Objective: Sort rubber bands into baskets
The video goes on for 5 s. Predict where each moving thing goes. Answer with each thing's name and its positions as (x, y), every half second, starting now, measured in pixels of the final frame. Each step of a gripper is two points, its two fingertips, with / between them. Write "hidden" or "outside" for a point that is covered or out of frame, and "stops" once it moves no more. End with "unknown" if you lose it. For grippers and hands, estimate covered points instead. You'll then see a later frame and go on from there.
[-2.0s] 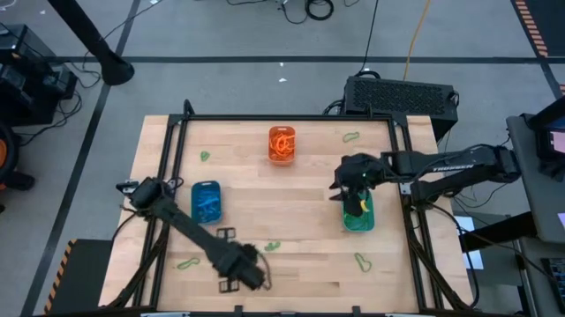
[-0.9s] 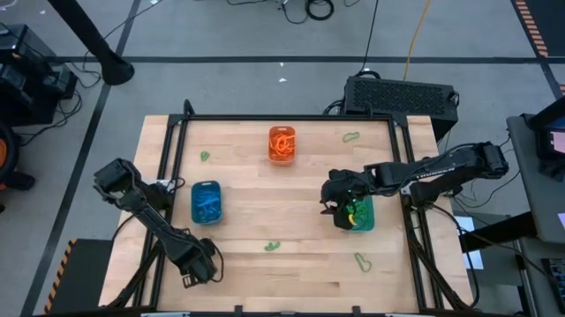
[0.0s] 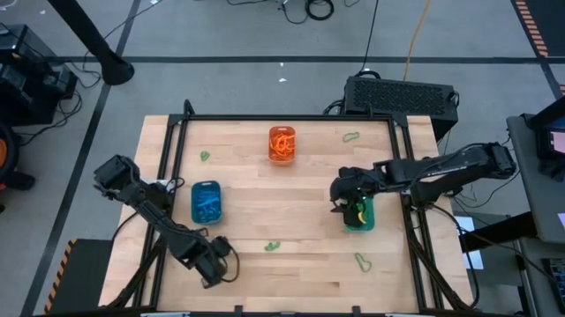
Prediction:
green rubber band: hidden (296, 228) (318, 221) (341, 213) (359, 207) stops
robot's left gripper: (213, 261)/(213, 261) (294, 232)/(294, 232) (345, 206)/(345, 206) (358, 208)/(358, 208) (353, 203)/(355, 208) (322, 190)/(324, 198) (247, 145)/(250, 153) (208, 150)/(213, 155) (201, 152)/(206, 155) (203, 156)/(206, 158) (223, 154)/(223, 154)
robot's right gripper: (331, 211)/(330, 202) (347, 208)/(348, 199) (358, 194)/(360, 185) (360, 193)/(362, 184) (360, 193)/(361, 184) (360, 193)/(361, 184) (358, 192)/(359, 182) (353, 193)/(354, 184) stops

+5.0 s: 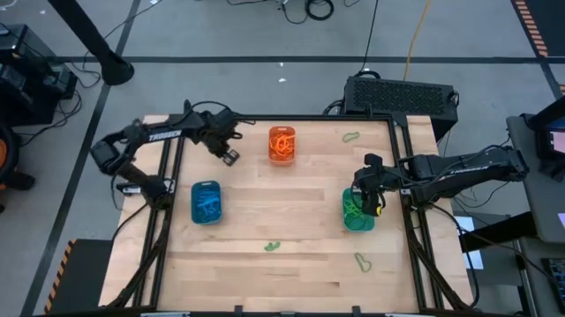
green rubber band: hidden hidden (346, 214) (355, 208) stops
robot's left gripper: (223, 154)/(223, 154) (283, 189)/(283, 189) (343, 214)/(343, 214) (359, 204)/(359, 204) (356, 201)/(358, 206) (339, 203)/(341, 210) (280, 236)/(280, 244) (272, 241)/(273, 249) (271, 241)/(271, 247) (299, 233)/(299, 233) (340, 217)/(340, 218)
robot's right gripper: (353, 193)/(354, 184) (353, 194)/(354, 184) (361, 201)/(363, 192) (372, 200)/(375, 191) (371, 199)/(374, 190) (371, 199)/(373, 190) (365, 199)/(367, 190) stops

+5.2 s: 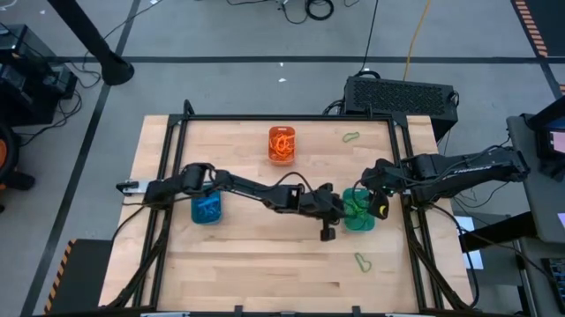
green rubber band: (349, 214) (363, 209) (360, 209) stops
green rubber band: (363, 262) (363, 262) (363, 262) (363, 262) (363, 262) (363, 262) (363, 262) (362, 262) (360, 260) (353, 254) (344, 233)
robot's left gripper: (346, 214)/(346, 214) (365, 209)/(365, 209) (361, 206)/(362, 213) (348, 197)/(349, 206) (319, 178)/(319, 187) (342, 143)/(344, 152) (345, 142)/(348, 149) (319, 154)/(321, 162) (301, 182)/(301, 191) (324, 228)/(321, 237) (341, 238)/(340, 247)
robot's right gripper: (364, 199)/(366, 190) (363, 199)/(364, 189) (365, 199)/(366, 190) (365, 199)/(366, 190) (369, 211)/(370, 201) (374, 247)/(374, 237) (369, 258)/(370, 249) (360, 262)/(362, 253) (361, 260)/(361, 259) (351, 250)/(351, 250) (345, 233)/(345, 233)

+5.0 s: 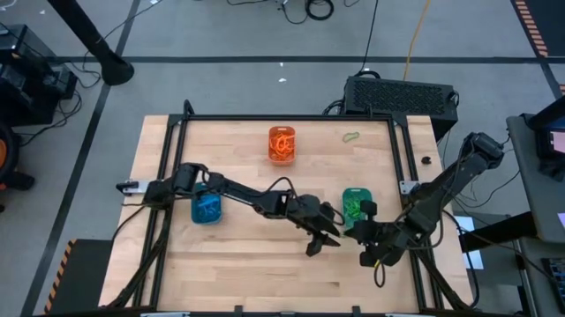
green rubber band: (344, 233) (341, 230) (343, 226) (346, 218) (351, 207) (355, 199) (356, 204) stops
robot's left gripper: (341, 238)/(339, 247) (342, 231)/(342, 241) (344, 225)/(344, 234) (342, 227)/(342, 228) (344, 218)/(344, 218) (356, 196)/(356, 196) (355, 202)/(356, 204) (351, 200)/(353, 210) (337, 191)/(338, 202) (293, 178)/(294, 190) (290, 183)/(293, 194)
robot's right gripper: (345, 234)/(345, 234) (343, 229)/(343, 229) (342, 226)/(342, 226) (343, 228)/(343, 227) (356, 222)/(356, 211) (364, 197)/(366, 186) (367, 166)/(374, 158) (367, 145)/(375, 138) (353, 134)/(361, 130) (348, 140)/(356, 137) (345, 140)/(351, 138)

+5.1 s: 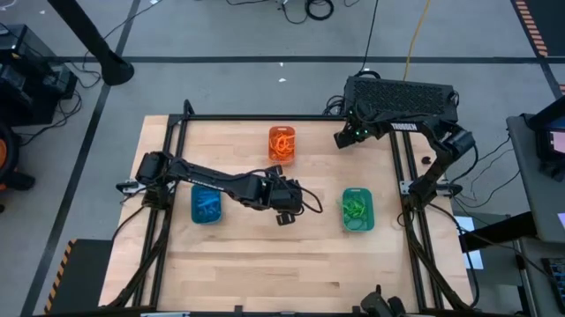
green rubber band: hidden hidden hidden hidden hidden hidden (320, 185) (319, 195) (318, 207) stops
robot's left gripper: (290, 185)/(293, 196) (291, 185)/(294, 197) (294, 188)/(296, 200) (294, 190)/(296, 202) (294, 191)/(296, 203) (281, 187)/(285, 199) (296, 206)/(298, 219) (304, 200)/(305, 213) (315, 205)/(315, 218) (319, 208)/(318, 218) (318, 212)/(318, 213)
robot's right gripper: (347, 142)/(349, 141) (340, 143)/(340, 143) (346, 145)/(348, 144) (342, 150)/(351, 145) (342, 154)/(344, 152) (340, 150)/(340, 150) (325, 178)/(325, 178) (322, 211)/(322, 211) (320, 215)/(320, 215) stops

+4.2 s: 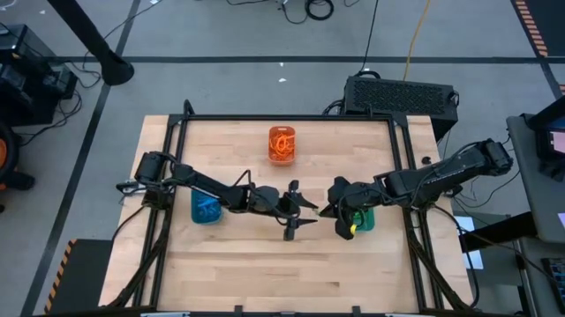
green rubber band: (317, 211) (319, 209) (322, 208) (327, 206) (345, 205) (362, 204) (362, 204) (358, 205) stops
robot's left gripper: (319, 207)/(318, 220) (318, 210)/(318, 215) (319, 212)/(319, 212) (329, 207)/(329, 207) (366, 203)/(366, 203) (368, 201)/(369, 204) (365, 198)/(366, 206) (352, 200)/(353, 208) (334, 199)/(335, 207) (337, 197)/(338, 202) (339, 200)/(339, 200)
robot's right gripper: (320, 215)/(320, 215) (320, 214)/(320, 214) (323, 217)/(323, 209) (346, 195)/(349, 185) (351, 191)/(353, 180) stops

